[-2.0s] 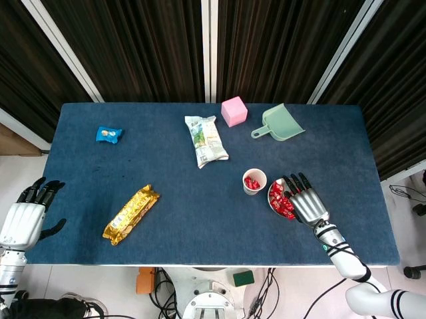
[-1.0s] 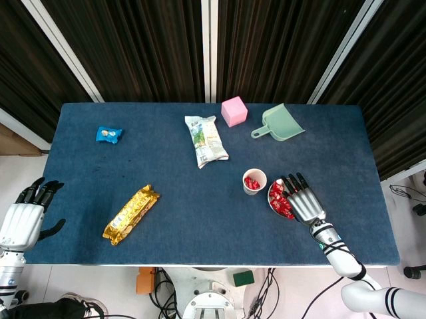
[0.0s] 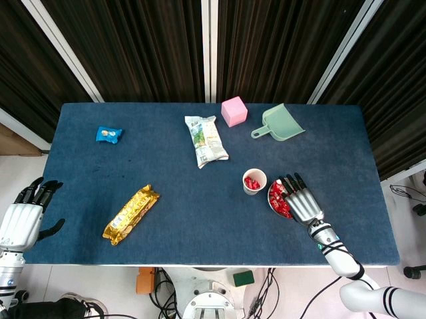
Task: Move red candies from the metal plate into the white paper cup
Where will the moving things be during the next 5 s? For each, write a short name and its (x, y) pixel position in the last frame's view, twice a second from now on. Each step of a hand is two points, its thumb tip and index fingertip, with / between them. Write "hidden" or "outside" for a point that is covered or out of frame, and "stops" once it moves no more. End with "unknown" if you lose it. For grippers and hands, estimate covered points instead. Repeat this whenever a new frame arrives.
red wrapped candy: (285, 198) (285, 198) (282, 186) (262, 178) (256, 178) stops
red wrapped candy: hidden hidden hidden hidden hidden (292, 195) (291, 195) (290, 195) (288, 191) (272, 177) (258, 177)
right robot hand: (288, 204)/(282, 193) (288, 203)/(283, 195) (285, 191)/(282, 178) (267, 181)/(262, 167) (273, 185)/(261, 159) (300, 194)/(291, 171) (299, 194)/(292, 178) (294, 194)/(290, 182) (292, 192)/(288, 179) (277, 181)/(272, 165) (270, 182)/(259, 160)

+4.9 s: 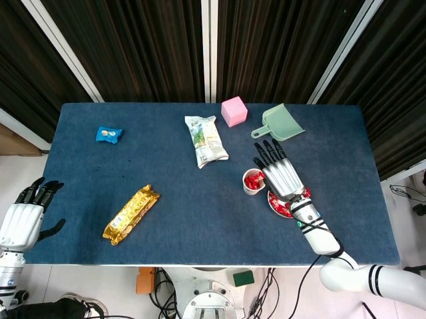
red wrapped candy: hidden (302, 202) (302, 202) (301, 201) (300, 199) (300, 200) (298, 196) (283, 183) (258, 180) (255, 181) (254, 181)
right robot hand: (264, 179)/(254, 159) (291, 191)/(280, 166) (306, 205)/(297, 183) (305, 207)/(298, 191) (304, 205)/(298, 190) (304, 205)/(299, 192) (301, 201)/(297, 187) (287, 188)/(282, 172) (263, 183)/(256, 167) (270, 185)/(258, 164) (301, 193)/(292, 171)

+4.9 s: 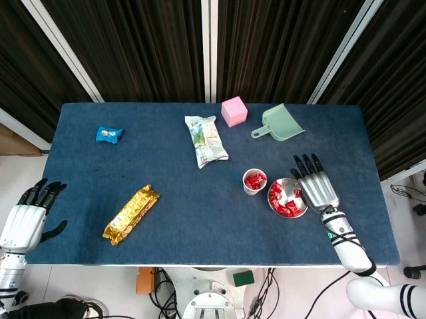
red wrapped candy: (303, 193) (303, 193) (302, 193) (302, 194) (297, 186) (274, 175) (256, 175) (251, 178) stops
right robot hand: (300, 192)/(291, 169) (303, 196)/(296, 177) (304, 198)/(298, 182) (303, 199)/(298, 183) (299, 190)/(295, 175) (277, 178)/(274, 163) (260, 178)/(255, 163) (259, 182)/(251, 164) (287, 189)/(280, 170) (300, 203)/(293, 185) (291, 208)/(284, 190)

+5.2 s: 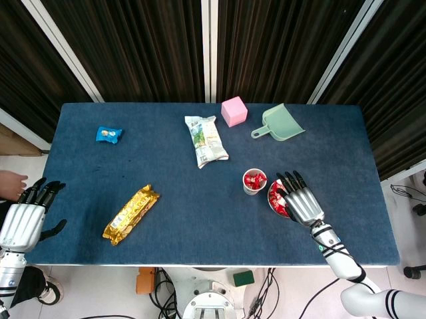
red wrapped candy: (275, 195) (276, 195) (283, 194) (289, 194) (290, 194) (290, 195) (287, 192) (278, 183) (258, 181) (251, 180) (251, 179)
right robot hand: (286, 207)/(278, 189) (282, 207)/(273, 190) (287, 208)/(280, 191) (295, 206)/(288, 188) (296, 201)/(290, 184) (293, 200)/(288, 184) (289, 196)/(285, 181) (280, 186)/(277, 171) (261, 185)/(257, 171) (255, 187)/(251, 173) (255, 185)/(250, 171)

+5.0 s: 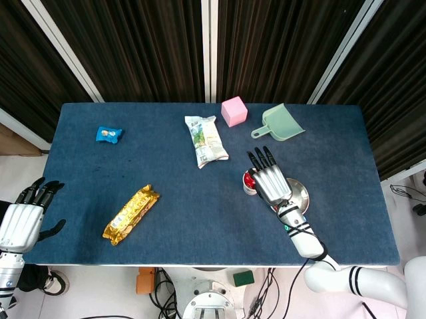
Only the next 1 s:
right robot hand: (255, 185)/(250, 171) (257, 185)/(248, 168) (286, 185)/(278, 156)

